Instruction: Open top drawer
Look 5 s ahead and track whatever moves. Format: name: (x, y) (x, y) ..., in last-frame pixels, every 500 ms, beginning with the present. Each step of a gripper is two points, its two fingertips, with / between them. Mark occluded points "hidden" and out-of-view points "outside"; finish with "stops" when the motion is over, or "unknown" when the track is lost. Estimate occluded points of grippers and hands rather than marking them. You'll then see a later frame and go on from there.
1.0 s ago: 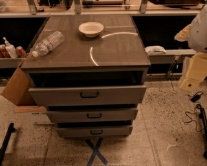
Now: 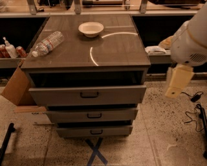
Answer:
robot gripper with yellow fingers: (159, 45)/(168, 98) (144, 54)/(152, 102) (141, 57)/(148, 104) (135, 65)/(142, 109) (130, 73)/(136, 115) (123, 75)/(129, 114) (119, 77)/(125, 115) (118, 80)/(122, 116) (116, 83)/(120, 117) (116, 86)/(120, 116) (117, 93)/(120, 115)

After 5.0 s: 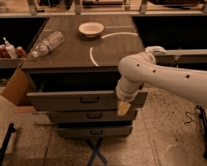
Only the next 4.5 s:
gray top drawer: (88, 91) (87, 98) (87, 100) (87, 100) (86, 101) (86, 101) (86, 101) (86, 102) (86, 108) (86, 111)
robot gripper with yellow fingers: (117, 93)/(120, 115) (121, 105)/(123, 113) (121, 106)/(122, 113) (120, 105)/(122, 114) (119, 101)/(124, 121) (119, 93)/(126, 127) (119, 97)/(125, 131) (119, 106)/(124, 133) (119, 118)/(123, 135) (119, 112)/(127, 145)

